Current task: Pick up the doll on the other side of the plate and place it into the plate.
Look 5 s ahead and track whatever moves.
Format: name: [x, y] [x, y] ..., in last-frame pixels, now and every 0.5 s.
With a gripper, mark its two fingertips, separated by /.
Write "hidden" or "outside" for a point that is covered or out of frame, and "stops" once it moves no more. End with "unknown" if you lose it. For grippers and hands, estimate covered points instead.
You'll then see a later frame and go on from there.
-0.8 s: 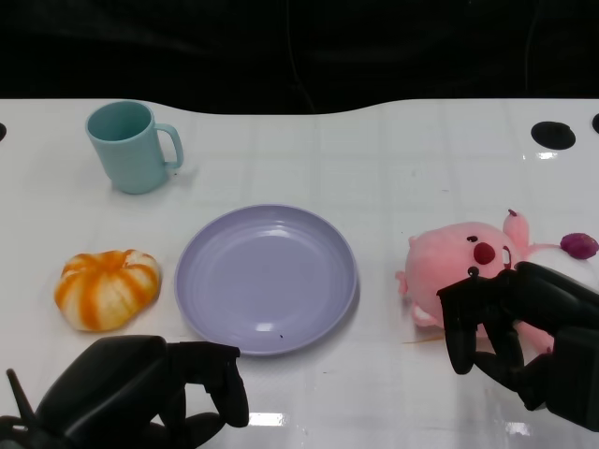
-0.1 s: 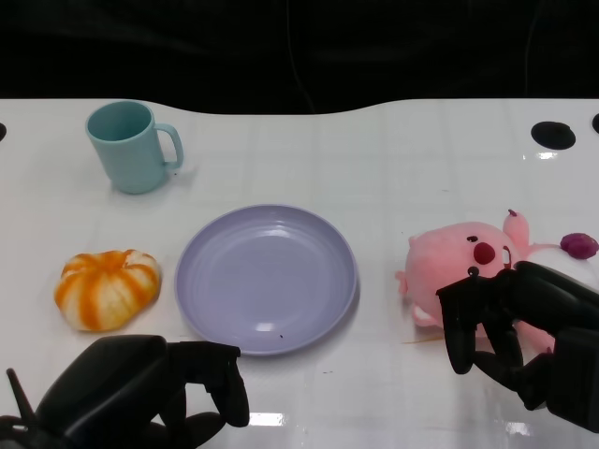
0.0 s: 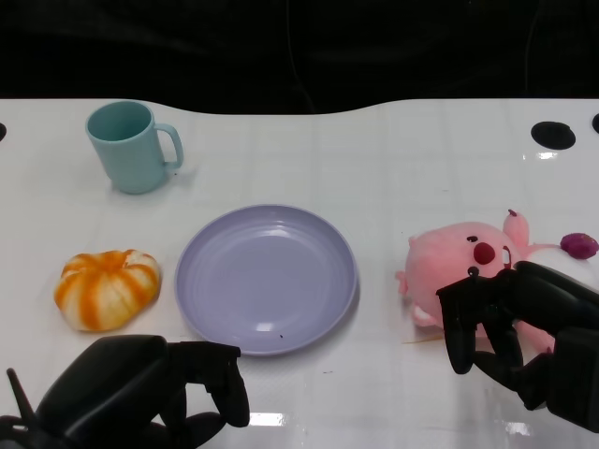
pink plush doll: [504, 283] [504, 283] [504, 283] [504, 283] [504, 282] [503, 279] [501, 272] [499, 268] [495, 274] [490, 280] [453, 269]
left gripper: [223, 418]/[241, 425] [223, 418]/[241, 425] [223, 418]/[241, 425] [227, 419]/[245, 426] [230, 418]/[248, 426] [232, 416]/[250, 425] stops
right gripper: [473, 355]/[461, 372] [453, 339]/[419, 318] [457, 330]/[413, 250] [472, 320]/[428, 209] [473, 316]/[433, 218] [468, 309]/[433, 230] [461, 285]/[432, 223] [451, 262]/[428, 224] [441, 265]/[423, 235] [434, 276]/[424, 241] [401, 265]/[395, 231]

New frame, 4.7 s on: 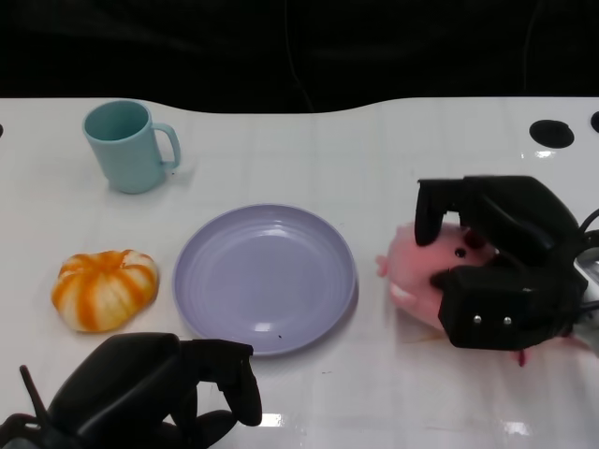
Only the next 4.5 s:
pink plush doll: [488, 282] [430, 260] [372, 239] [317, 237] [286, 260] [273, 265] stops
left gripper: [234, 415]/[253, 424] [236, 417]/[255, 425] [238, 418]/[257, 427] [244, 420]/[263, 429] [249, 422]/[268, 430] [249, 421]/[268, 429] [247, 420]/[265, 427] [244, 420]/[262, 426] [239, 418]/[257, 426] [233, 417]/[252, 426]
right gripper: [431, 280]/[424, 242] [380, 256]/[375, 224] [329, 231]/[326, 205] [278, 228]/[272, 206] [248, 262]/[215, 207] [268, 283]/[211, 176] [331, 293]/[273, 176] [386, 306]/[334, 206] [428, 321]/[396, 283] [471, 337]/[457, 359]

